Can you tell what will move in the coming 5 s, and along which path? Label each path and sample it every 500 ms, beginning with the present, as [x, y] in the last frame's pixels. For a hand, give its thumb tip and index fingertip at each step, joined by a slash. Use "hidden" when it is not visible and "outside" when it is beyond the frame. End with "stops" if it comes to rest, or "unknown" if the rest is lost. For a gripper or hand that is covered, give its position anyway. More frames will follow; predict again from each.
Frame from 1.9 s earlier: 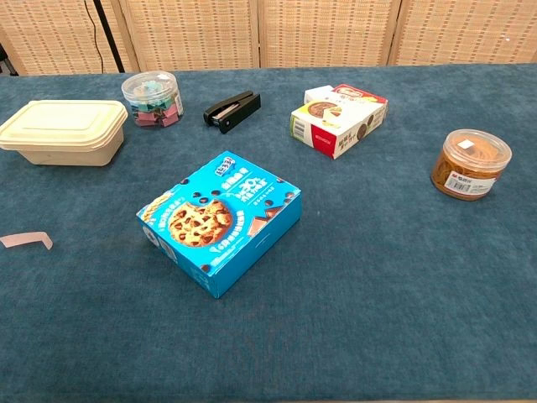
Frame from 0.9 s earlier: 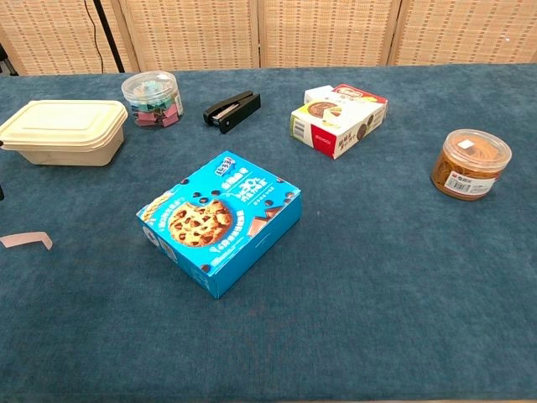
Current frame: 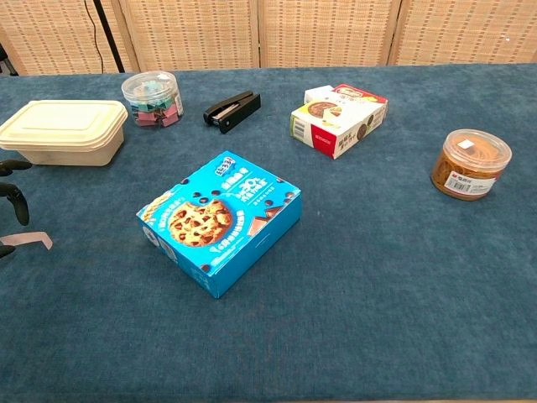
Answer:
pink sticky note strip: [27, 239] [27, 239] [27, 237] [27, 238] [48, 207] [109, 182] [159, 174] [190, 188] [201, 197] stops
left robot hand: [13, 249]/[24, 223] [18, 245]/[26, 226] [18, 240]/[23, 231] [19, 234]/[19, 230] [37, 201]/[38, 197] [99, 174]/[102, 171] [150, 165]/[155, 162] [180, 177]/[189, 172] [187, 171]/[219, 141] [173, 136]/[222, 61] outside

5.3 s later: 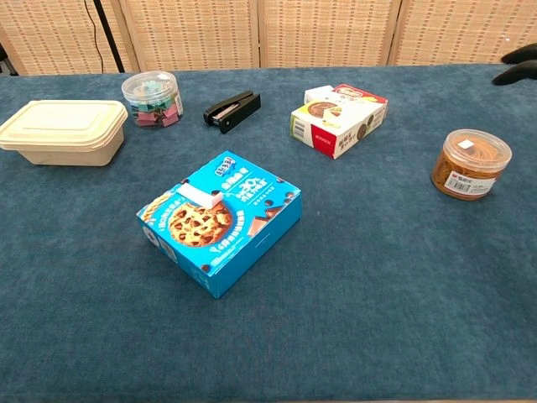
pink sticky note strip: [201, 197] [201, 197] [201, 197] [201, 197] [201, 197] [202, 196] [208, 196] [212, 199] stops
right robot hand: [535, 139]/[495, 82] [415, 135]/[359, 137] [280, 154]/[243, 164] [229, 174]/[203, 182] [226, 178]/[205, 186] [232, 190]/[213, 196] [243, 200]/[224, 206] [249, 211]/[227, 214] [251, 220]/[225, 221] [255, 221]/[229, 221] [260, 221]/[235, 220]

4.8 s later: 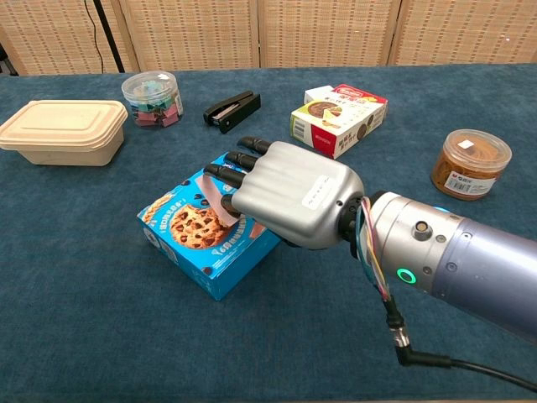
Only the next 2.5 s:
right robot hand: [261, 216]/[237, 216] [259, 229]/[232, 228] [267, 218]/[242, 217] [261, 207]/[232, 204] [318, 170]/[273, 122] [405, 160]/[342, 47]

